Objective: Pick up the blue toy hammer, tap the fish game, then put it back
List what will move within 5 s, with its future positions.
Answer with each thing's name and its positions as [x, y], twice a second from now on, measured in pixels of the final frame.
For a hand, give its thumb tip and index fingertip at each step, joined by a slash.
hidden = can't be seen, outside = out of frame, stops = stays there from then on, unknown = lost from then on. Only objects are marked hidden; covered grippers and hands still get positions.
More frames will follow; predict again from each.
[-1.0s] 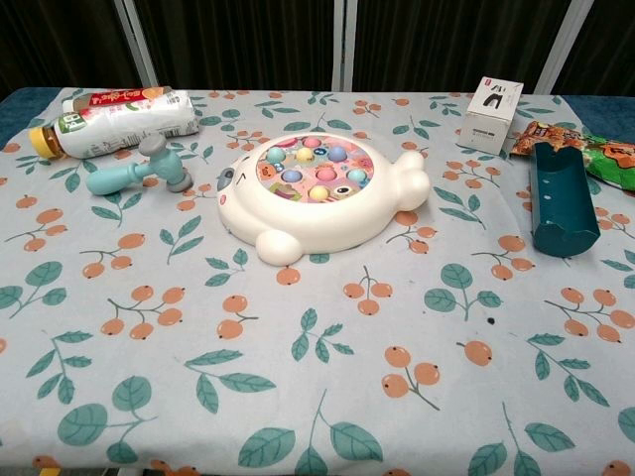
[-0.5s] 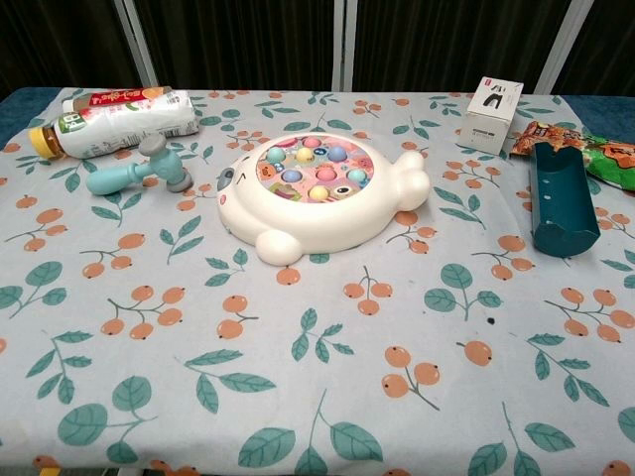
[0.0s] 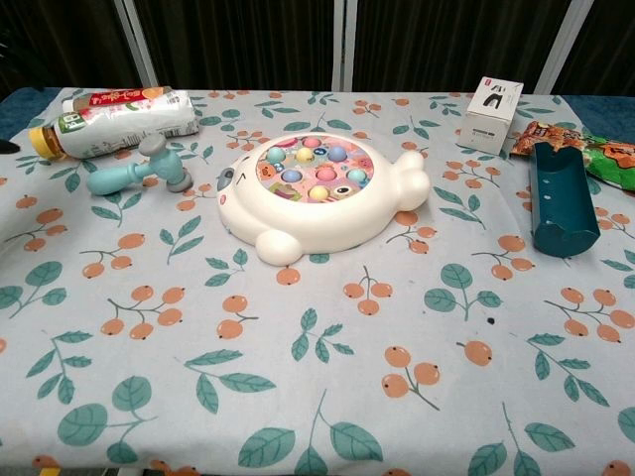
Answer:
blue toy hammer: [143, 169] [143, 169] [143, 169] [143, 169] [143, 169] [143, 162] [150, 128] [211, 100] [256, 125] [256, 146] [262, 130]
black and silver robot hand: [19, 149]/[44, 89] [107, 179]/[129, 129] [130, 182]/[142, 143] [142, 183]/[149, 154] [148, 180]/[150, 159] [151, 169]/[151, 151] [160, 134]/[162, 113] [221, 108]/[227, 82] [268, 133]/[279, 109] [270, 153]/[281, 131] [276, 137]/[287, 114]

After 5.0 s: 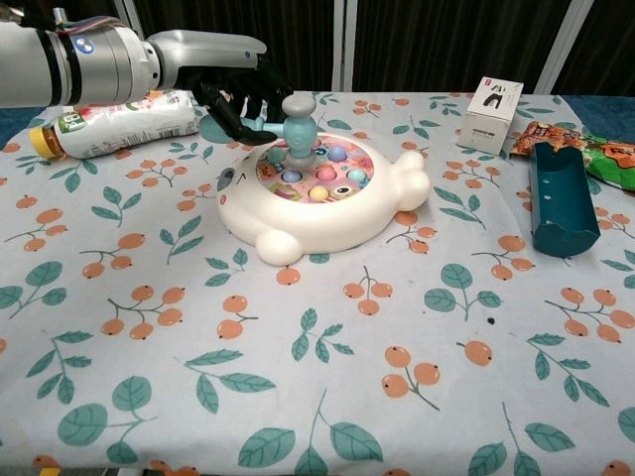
blue toy hammer: [262, 130] [262, 139] [255, 114] [247, 122] [242, 121] [240, 116] [160, 132] [118, 181] [113, 195] stops
black and silver robot hand: [276, 137]/[287, 114] [276, 146]/[286, 124] [270, 121]/[278, 100] [261, 129]/[269, 108] [257, 127]/[265, 106] [255, 121]/[263, 101] [175, 139]/[182, 116] [133, 188]/[142, 163] [120, 205]/[137, 174] [116, 220]/[138, 174] [112, 215]/[149, 169]

